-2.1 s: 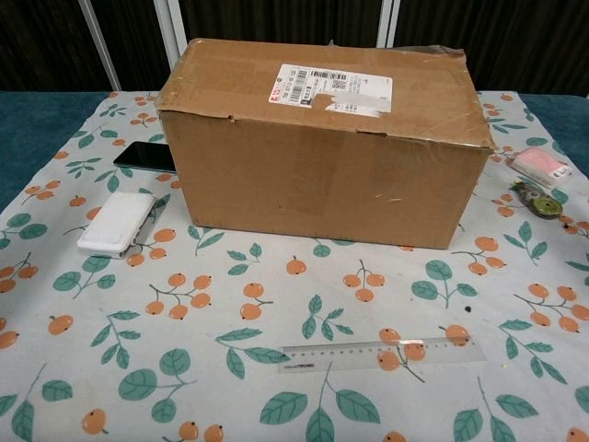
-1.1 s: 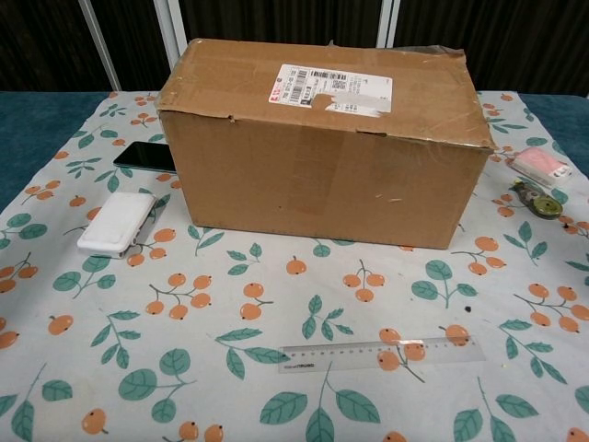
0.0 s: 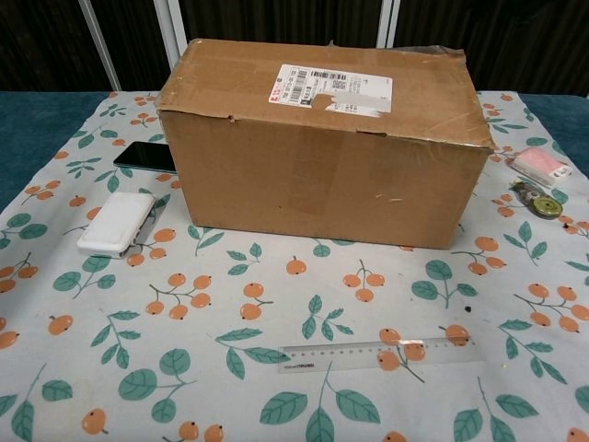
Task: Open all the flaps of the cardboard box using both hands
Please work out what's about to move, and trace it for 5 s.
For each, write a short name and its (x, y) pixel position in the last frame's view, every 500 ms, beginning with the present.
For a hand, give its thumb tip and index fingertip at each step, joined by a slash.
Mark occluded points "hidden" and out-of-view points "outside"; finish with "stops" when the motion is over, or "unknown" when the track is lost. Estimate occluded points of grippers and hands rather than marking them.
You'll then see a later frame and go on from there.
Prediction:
brown cardboard box: (325, 144) (325, 144) (325, 144) (325, 141) (326, 123) (329, 118) (333, 114) (315, 175) (322, 160) stops
right robot hand: outside (483, 47)/(457, 39) (459, 58)/(436, 48) (456, 45)/(438, 41) (442, 9)/(451, 7) outside outside (525, 55)/(475, 57) outside outside outside

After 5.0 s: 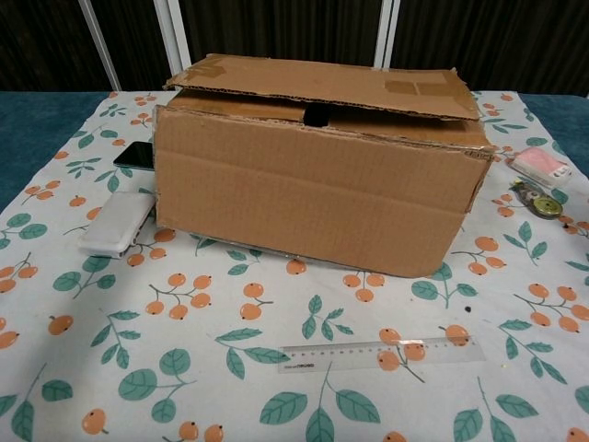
brown cardboard box: (322, 160) (322, 160) (322, 160) (322, 160) (322, 160) (323, 153) (325, 140) (326, 132) (325, 136) (323, 156) (323, 156)
left robot hand: outside (112, 72)/(83, 29) (180, 72)/(162, 35) (202, 98)/(187, 64) (203, 97)/(186, 65) (212, 77)/(197, 47) (227, 33)/(210, 9) outside outside outside outside

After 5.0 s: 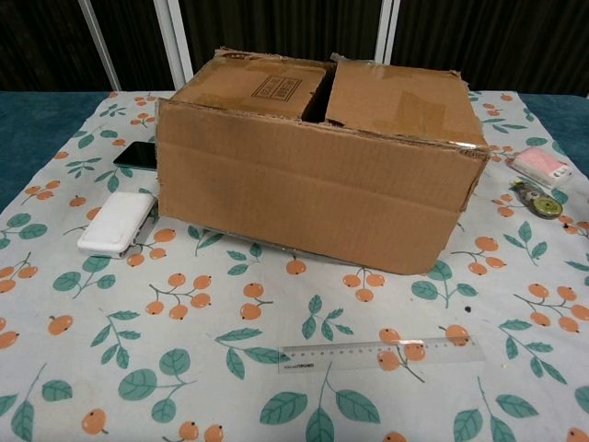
right robot hand: outside outside outside outside outside (342, 13)/(329, 56) (330, 46)/(324, 88) (318, 63)/(315, 102) (331, 61)/(326, 92) (343, 43)/(347, 70) (352, 17)/(361, 46)

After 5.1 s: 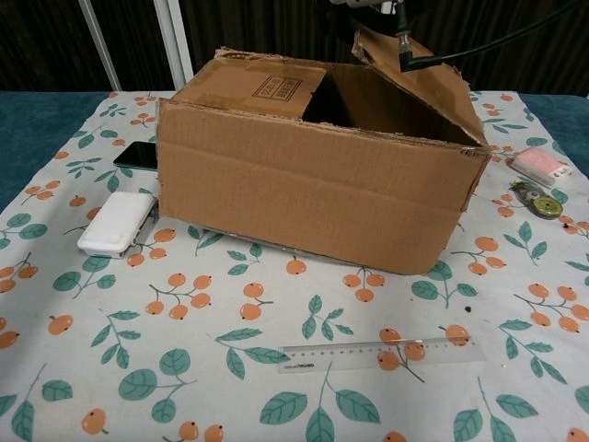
right robot hand: (353, 13)/(363, 42) (367, 2)/(380, 20) (379, 0)/(392, 9) outside outside outside outside outside outside outside outside

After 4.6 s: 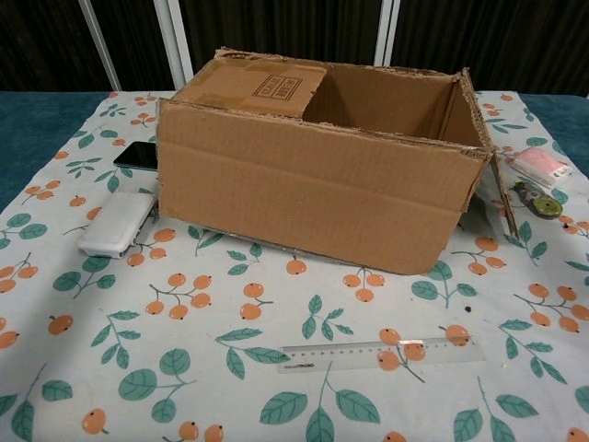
brown cardboard box: (328, 157) (328, 157) (328, 157) (328, 157) (328, 157) (328, 157) (328, 157) (322, 157) (318, 155) (313, 150) (307, 148)
left robot hand: outside outside outside (351, 79)/(375, 113) (351, 100)/(358, 129) (341, 90)/(330, 119) (327, 87)/(309, 118) (313, 73)/(291, 104) (292, 25)/(269, 55) outside outside

